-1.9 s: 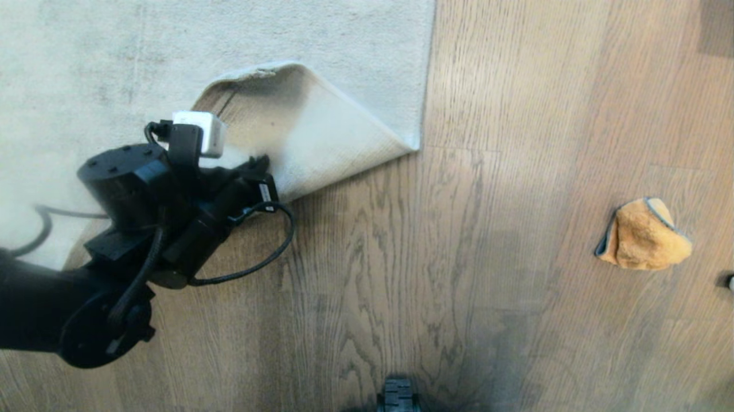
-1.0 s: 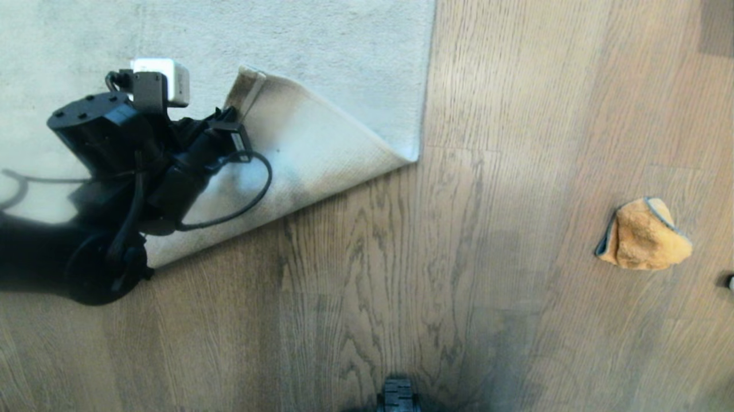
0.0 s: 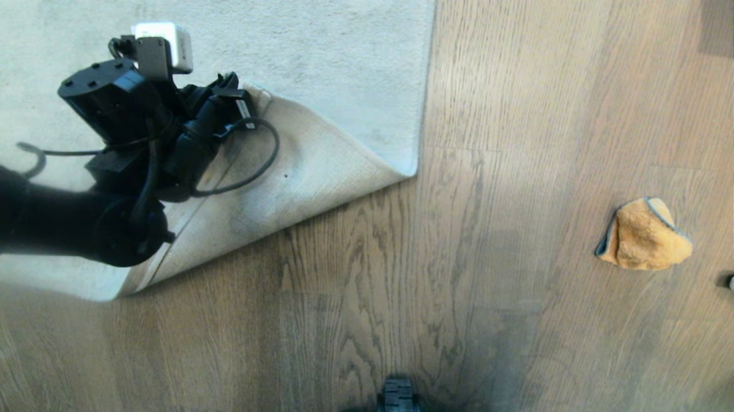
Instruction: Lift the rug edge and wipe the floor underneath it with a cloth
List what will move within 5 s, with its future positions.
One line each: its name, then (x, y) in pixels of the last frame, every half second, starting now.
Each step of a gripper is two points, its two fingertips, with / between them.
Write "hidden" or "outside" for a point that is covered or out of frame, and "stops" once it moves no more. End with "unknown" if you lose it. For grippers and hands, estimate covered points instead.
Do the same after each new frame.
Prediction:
light grey rug: (211, 126) (211, 126) (212, 133) (213, 152) stops
robot's left gripper: (241, 92)/(243, 92) (219, 91)/(221, 91) (191, 73)/(193, 73) (187, 92)/(188, 92) (266, 122)/(267, 122) (377, 196)/(379, 197) (417, 256)/(419, 256) (404, 312)/(406, 312) (375, 345)/(376, 346) (353, 338)/(354, 339) (358, 314)/(360, 315)

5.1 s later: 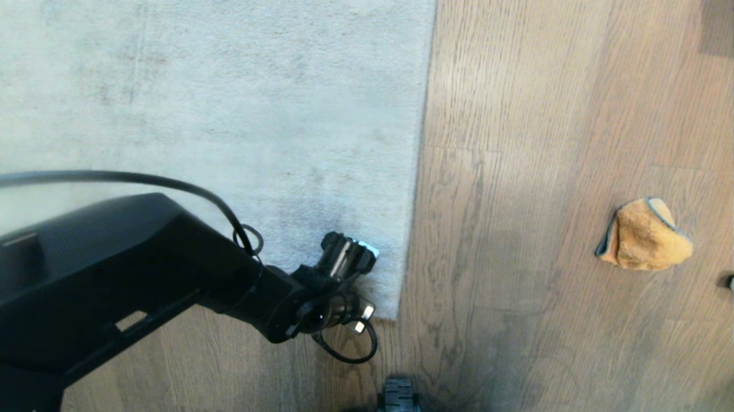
robot's left gripper: (363, 309)/(364, 310) (367, 309)/(368, 309) (364, 299)/(365, 300) (320, 310)/(321, 311) (223, 337)/(224, 338) (114, 364)/(116, 365) (75, 411)/outside outside stops

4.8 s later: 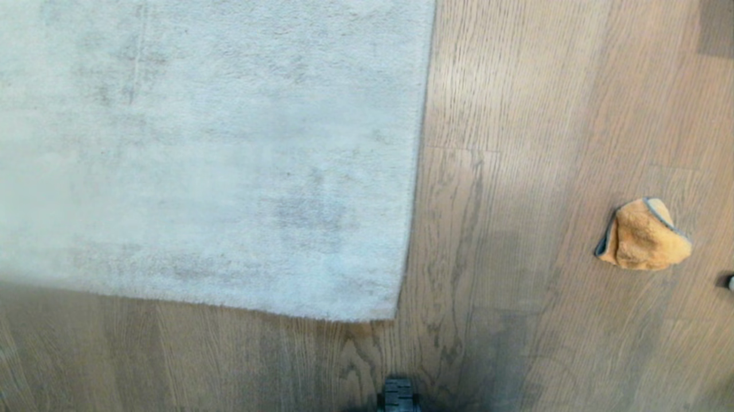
light grey rug: (213, 152) (213, 154) (213, 157) (214, 161) (214, 166) (217, 174) (224, 186) (233, 197) (242, 208) (247, 220) (253, 231)

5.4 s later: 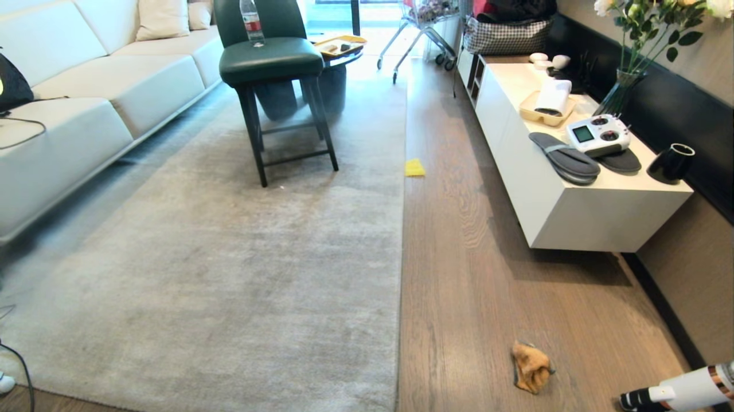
light grey rug: (257, 240) (258, 245) (260, 250) (263, 257) (265, 265) (268, 271) (270, 275) stops

